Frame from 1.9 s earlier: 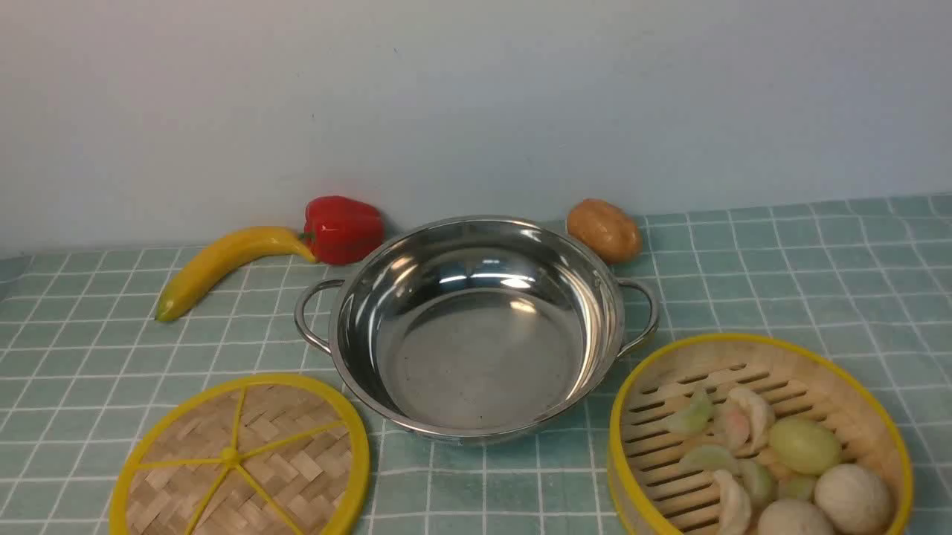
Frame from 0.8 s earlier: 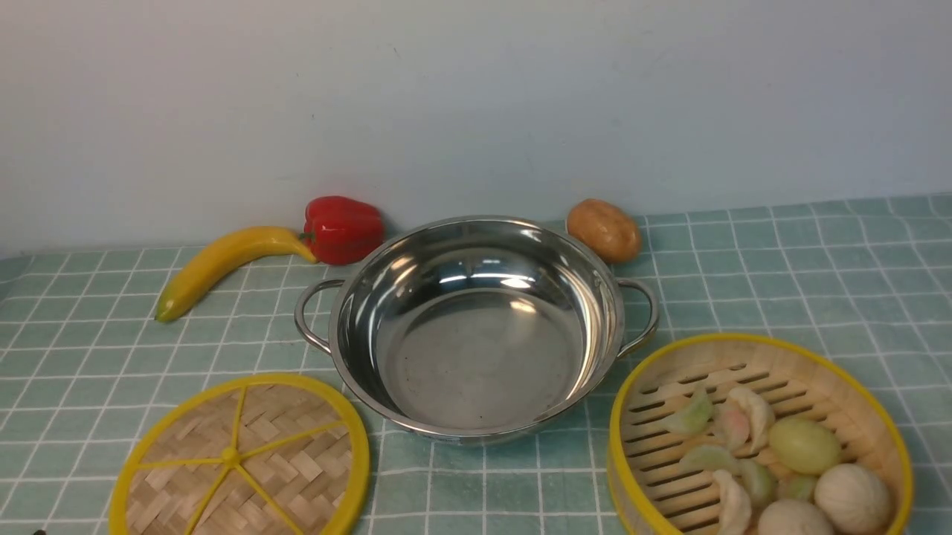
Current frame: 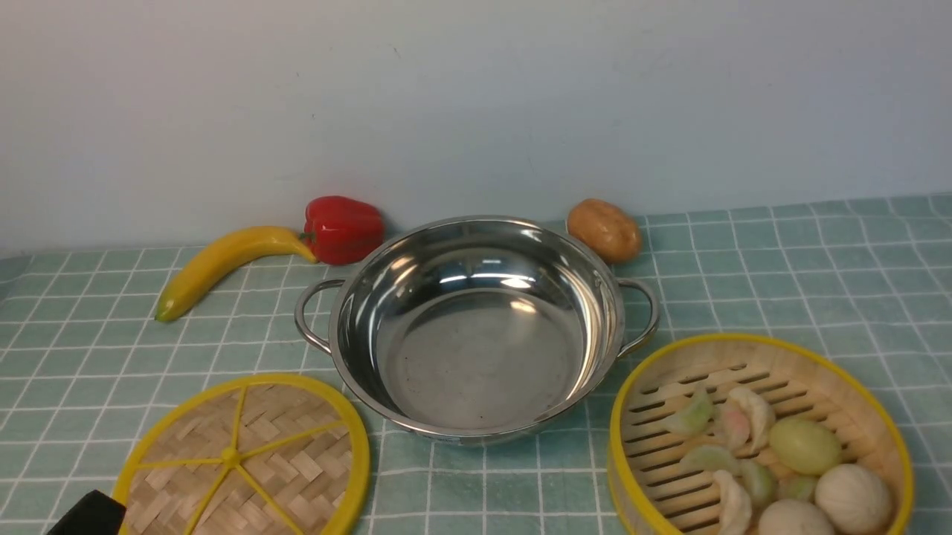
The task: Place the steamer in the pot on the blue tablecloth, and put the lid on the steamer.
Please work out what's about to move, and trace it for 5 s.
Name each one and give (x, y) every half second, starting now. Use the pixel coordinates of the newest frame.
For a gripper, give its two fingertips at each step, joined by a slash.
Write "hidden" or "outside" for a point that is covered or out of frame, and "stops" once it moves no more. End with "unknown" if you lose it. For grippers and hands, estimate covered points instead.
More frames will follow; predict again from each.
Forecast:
bamboo steamer with dumplings and buns: (760, 452) (760, 452) (760, 452) (760, 452) (760, 452) (760, 452) (760, 452) (786, 458) (703, 419) (591, 369) (479, 320)
robot's left gripper: (94, 522)/(110, 508) outside outside/(8, 323) (70, 490)/(113, 492) (87, 477)/(124, 465) (157, 477)/(191, 478) (158, 484)/(193, 489) stops
robot's right gripper: outside outside outside outside (926, 393)/outside (918, 397)/outside (884, 451)/(918, 453) (912, 473)/(921, 473) (918, 333)/(928, 333) (611, 187)/(619, 187) (581, 289)/(588, 288)

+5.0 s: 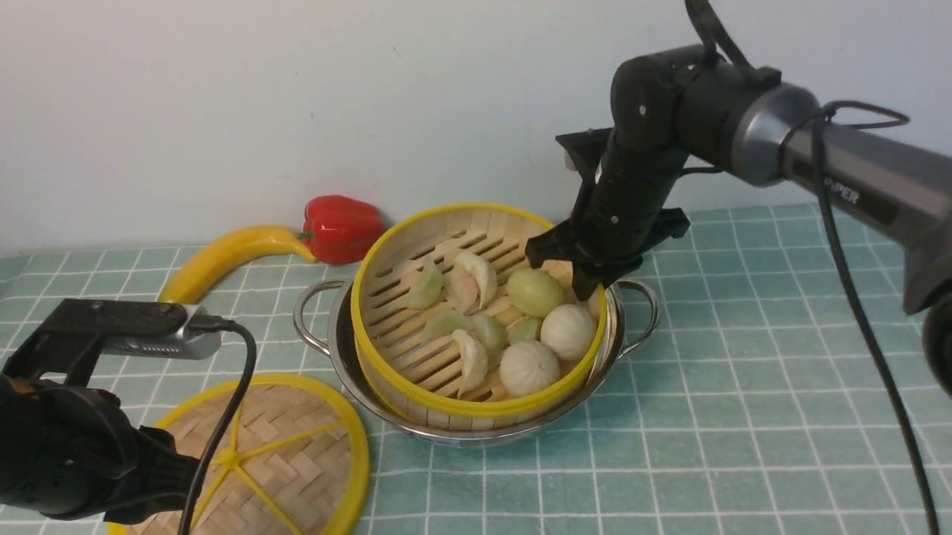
woven bamboo lid with yellow rim: (240, 471) (240, 471) (240, 471) (240, 471) (240, 471) (240, 471) (240, 471) (179, 445) (234, 356) (390, 274) (461, 309)
robot's left gripper: (154, 486)/(189, 490) (154, 486)/(189, 490) (153, 480)/(188, 483) (123, 440)/(160, 442) (147, 452)/(181, 453) (187, 452)/(219, 449) (212, 456)/(243, 452) (226, 450)/(242, 448) (100, 286)/(121, 287) (419, 247)/(433, 254) (456, 264)/(470, 271)
robot's right gripper: (581, 289)/(588, 288) (571, 285)/(577, 284) (562, 292)/(574, 290) (544, 287)/(579, 282) (559, 220)/(597, 213) outside outside outside stops

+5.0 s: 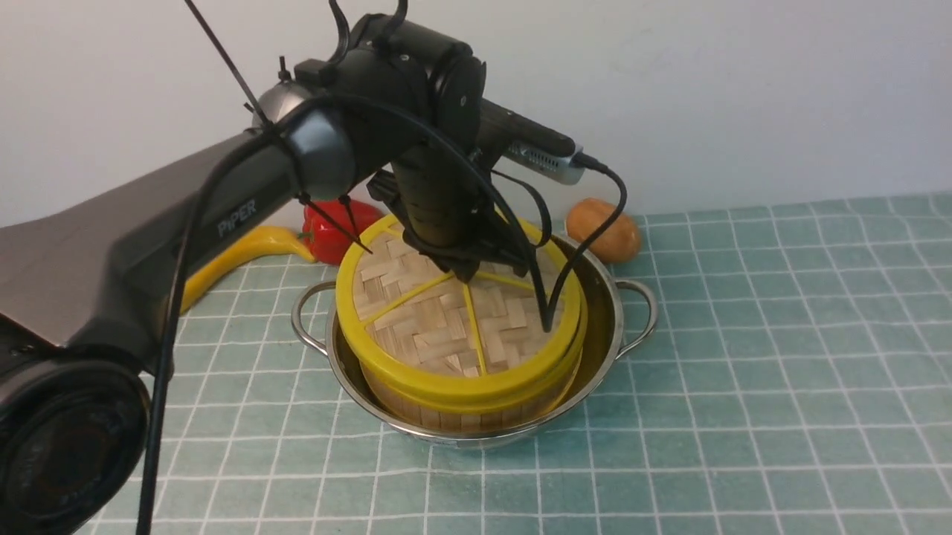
robot's left gripper: (456, 263)/(470, 270) (470, 262)/(483, 269) (464, 264)/(478, 272) (465, 264)/(478, 271) (465, 272)/(478, 279) (457, 264)/(481, 276) (368, 61)/(437, 91) outside (199, 391)/(200, 392) (198, 465)/(203, 468) outside/(6, 392)

